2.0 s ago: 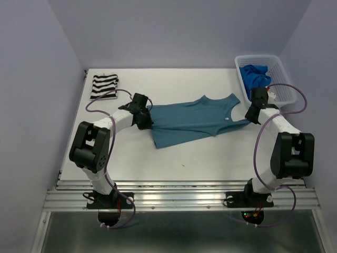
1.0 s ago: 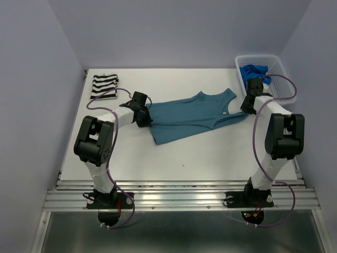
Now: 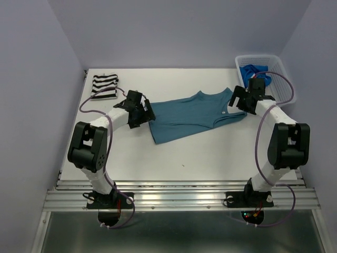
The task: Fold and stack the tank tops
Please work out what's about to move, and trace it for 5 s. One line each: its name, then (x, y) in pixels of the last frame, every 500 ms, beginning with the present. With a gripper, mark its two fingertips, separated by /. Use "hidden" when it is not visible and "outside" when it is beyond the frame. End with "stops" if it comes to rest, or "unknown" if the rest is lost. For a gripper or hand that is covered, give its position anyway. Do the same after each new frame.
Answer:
teal tank top: (192, 116) (192, 116) (192, 116) (192, 116) (192, 116) (191, 119) (189, 121) (189, 133) stops
robot's left gripper: (140, 125)/(154, 119) (153, 129)/(168, 125) (161, 134)/(175, 130) (162, 135)/(176, 131) (161, 135)/(175, 131) (161, 135)/(175, 131) (158, 139)/(172, 135) (146, 149)/(161, 143) (132, 121)/(146, 113) (137, 119)/(148, 114) (146, 116)/(146, 116)
robot's right gripper: (230, 105)/(245, 110) (208, 117)/(223, 119) (201, 124)/(212, 126) (206, 121)/(206, 121) (202, 108)/(209, 109) (201, 116)/(216, 118) (203, 123)/(217, 127) (206, 133)/(220, 136) (199, 104)/(214, 104) (199, 105)/(214, 104) (194, 111)/(201, 111)

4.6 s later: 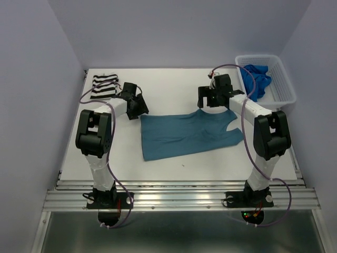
teal tank top: (189, 135) (190, 135) (192, 135) (193, 138) (192, 141) (192, 142) (193, 142) (193, 142) (193, 142) (193, 144) (192, 145)
robot's left gripper: (138, 117)/(148, 113) (146, 117)/(146, 117) (146, 116)/(146, 116) (150, 127)/(150, 127) (150, 141)/(150, 141) (144, 154)/(155, 149) (144, 136)/(158, 131) (152, 140)/(166, 136) (152, 143)/(166, 138) (150, 144)/(164, 139) (148, 146)/(163, 140)
robot's right gripper: (197, 105)/(211, 104) (197, 111)/(199, 111) (202, 110)/(203, 110) (210, 122)/(211, 122) (214, 135)/(215, 136) (214, 133)/(229, 138) (221, 112)/(237, 119) (222, 115)/(235, 120) (231, 118)/(232, 119) (241, 122)/(241, 123) (239, 132)/(245, 135)

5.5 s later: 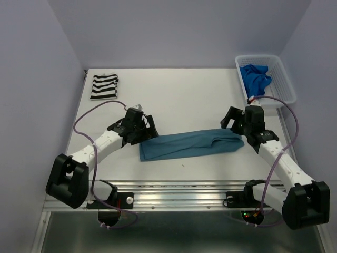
teal tank top: (191, 145) (191, 145) (191, 145) (191, 145) (189, 145) (188, 147) (189, 147) (189, 146) (187, 142) (178, 137) (175, 139)
robot's left gripper: (143, 140)/(158, 135) (141, 153)/(153, 148) (144, 154)/(153, 150) (149, 155)/(149, 155) (146, 146)/(146, 146) (142, 154)/(142, 154) (132, 147)/(148, 139) (146, 141)/(161, 135) (148, 148)/(162, 142) (157, 170)/(169, 160) (158, 170)/(173, 162)
robot's right gripper: (220, 122)/(235, 127) (198, 145)/(210, 145) (200, 146)/(210, 146) (204, 147)/(205, 147) (205, 148)/(205, 148) (204, 159)/(208, 160) (207, 140)/(224, 142) (218, 134)/(235, 138) (209, 123)/(224, 126) (178, 101)/(190, 99) (171, 102)/(182, 96)

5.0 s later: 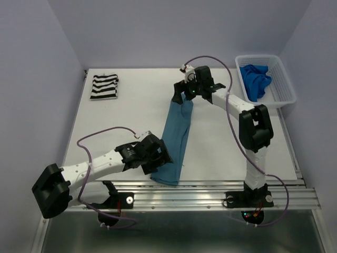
teal tank top: (174, 139) (174, 139) (174, 139) (174, 138) (175, 132) (174, 124) (173, 134) (173, 141) (174, 138) (175, 135) (175, 135)
robot's left gripper: (157, 169)/(172, 161) (130, 144)/(144, 133) (125, 142)/(139, 132) (124, 142)/(138, 133) (124, 143)/(138, 134) (125, 143)/(140, 134) (125, 143)/(140, 135) (126, 143)/(141, 134) (126, 142)/(141, 134) stops
robot's right gripper: (172, 101)/(183, 94) (176, 127)/(189, 119) (165, 187)/(174, 170) (169, 179)/(170, 177) (171, 162)/(172, 161) (167, 141)/(168, 140) (164, 167)/(165, 166) (171, 157)/(171, 157) (176, 142)/(177, 142) (178, 140)/(179, 140) (176, 136)/(177, 136)

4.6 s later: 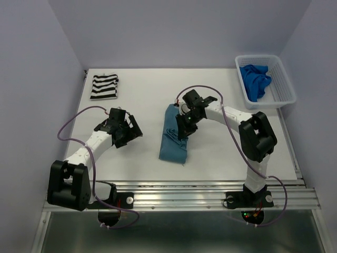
teal tank top: (175, 135) (175, 135) (175, 135) (175, 135) (174, 135) (174, 134) (174, 135) (174, 138) (171, 153) (170, 154) (171, 151)
robot's left gripper: (127, 143)/(141, 135) (132, 141)/(146, 134) (149, 146)/(163, 141) (153, 152)/(166, 148) (158, 154)/(163, 152) (152, 154)/(161, 151) (126, 145)/(141, 136) (124, 147)/(140, 138) (125, 146)/(140, 137) (126, 145)/(142, 136) (129, 144)/(144, 136)
robot's right gripper: (178, 140)/(180, 139) (176, 137)/(177, 137) (174, 132)/(184, 128) (181, 123)/(195, 118) (184, 133)/(198, 128) (169, 165)/(178, 150) (170, 172)/(177, 159) (174, 164)/(174, 164) (169, 164)/(169, 164) (176, 145)/(176, 145) (176, 140)/(177, 140)

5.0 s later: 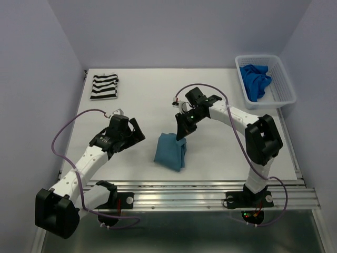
teal tank top: (171, 151) (171, 149) (172, 146) (172, 146) (172, 145) (172, 143) (171, 143) (171, 142) (171, 142) (171, 142) (174, 141)
robot's left gripper: (129, 144)/(144, 136) (134, 144)/(149, 137) (142, 142)/(156, 137) (165, 147)/(178, 146) (164, 151)/(179, 151) (162, 146)/(176, 146) (165, 135)/(180, 137) (161, 138)/(176, 138) (161, 127)/(176, 127) (150, 140)/(165, 137) (163, 142)/(174, 140)
robot's right gripper: (176, 140)/(177, 140) (177, 134)/(177, 134) (173, 125)/(184, 120) (167, 130)/(175, 131) (165, 133)/(173, 134) (168, 127)/(177, 125) (171, 132)/(180, 133) (173, 132)/(183, 134) (180, 118)/(193, 118) (199, 118)/(214, 120) (201, 118)/(217, 119)

